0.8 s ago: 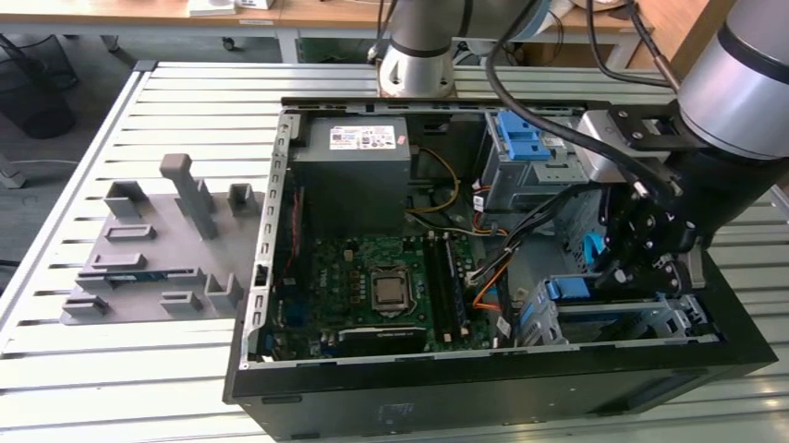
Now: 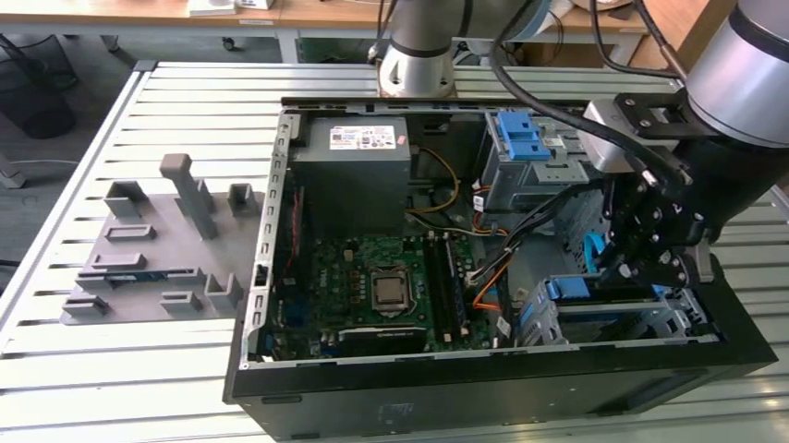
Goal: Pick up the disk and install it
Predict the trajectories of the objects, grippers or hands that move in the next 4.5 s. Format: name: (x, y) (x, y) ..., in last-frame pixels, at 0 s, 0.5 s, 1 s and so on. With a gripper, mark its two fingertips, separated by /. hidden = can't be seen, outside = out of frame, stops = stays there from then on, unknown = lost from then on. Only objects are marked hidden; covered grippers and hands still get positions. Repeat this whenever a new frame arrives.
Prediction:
gripper: (608, 266)/(613, 279) (614, 272)/(614, 272) (623, 272)/(623, 272) (627, 272)/(627, 273) (627, 274)/(627, 274) (626, 275)/(626, 276) (626, 276)/(626, 277) (627, 274)/(628, 275) stops

